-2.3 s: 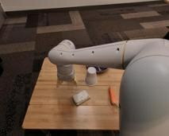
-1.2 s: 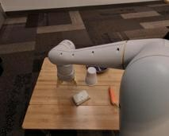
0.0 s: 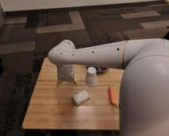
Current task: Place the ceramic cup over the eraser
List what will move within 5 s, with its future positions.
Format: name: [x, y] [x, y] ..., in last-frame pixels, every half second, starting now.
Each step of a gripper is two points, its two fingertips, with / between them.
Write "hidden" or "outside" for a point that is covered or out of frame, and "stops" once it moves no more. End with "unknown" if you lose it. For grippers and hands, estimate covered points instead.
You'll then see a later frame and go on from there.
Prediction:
robot's right gripper: [60, 89]/[76, 87] [60, 89]/[76, 87] [60, 89]/[76, 87] [60, 89]/[76, 87] [60, 89]/[76, 87] [60, 89]/[76, 87] [60, 89]/[76, 87] [60, 89]/[76, 87] [62, 86]/[79, 85] [69, 82]/[85, 83] [74, 80]/[90, 81]

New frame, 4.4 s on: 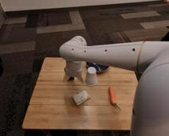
white cup: [91, 77] [91, 77] [91, 77] [91, 77] [91, 77] [91, 77] [91, 77] [91, 77] [91, 77] [90, 75] [87, 69]
robot's right gripper: [67, 83]/[83, 83] [74, 80]/[90, 81] [74, 80]/[90, 81] [76, 79]/[92, 81] [79, 78]/[95, 79] [84, 74]/[99, 75] [86, 72]/[101, 73] [85, 74]/[99, 75] [86, 75]/[96, 75] [89, 72]/[90, 72] [85, 65]/[86, 65]

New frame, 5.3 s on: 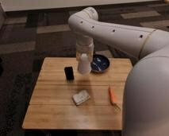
white cup: [84, 64] [83, 64] [80, 63] [76, 61] [71, 61] [69, 62] [68, 65] [69, 67] [70, 70] [70, 72] [70, 74]
robot's right gripper: [84, 62]/[85, 62] [83, 62]/[84, 62] [79, 60]/[80, 60] [74, 58]/[75, 58] [69, 59]/[70, 58] [66, 60]/[68, 59] [67, 61]/[68, 60] [67, 65]/[68, 65] [68, 67]/[69, 67] [68, 70]/[69, 69] [68, 71]/[69, 71]

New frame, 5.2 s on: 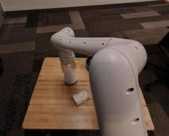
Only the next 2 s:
robot's right gripper: [68, 72]/[69, 72] [69, 73]/[70, 73] [68, 75]/[71, 73] [63, 77]/[75, 70] [62, 78]/[77, 70]

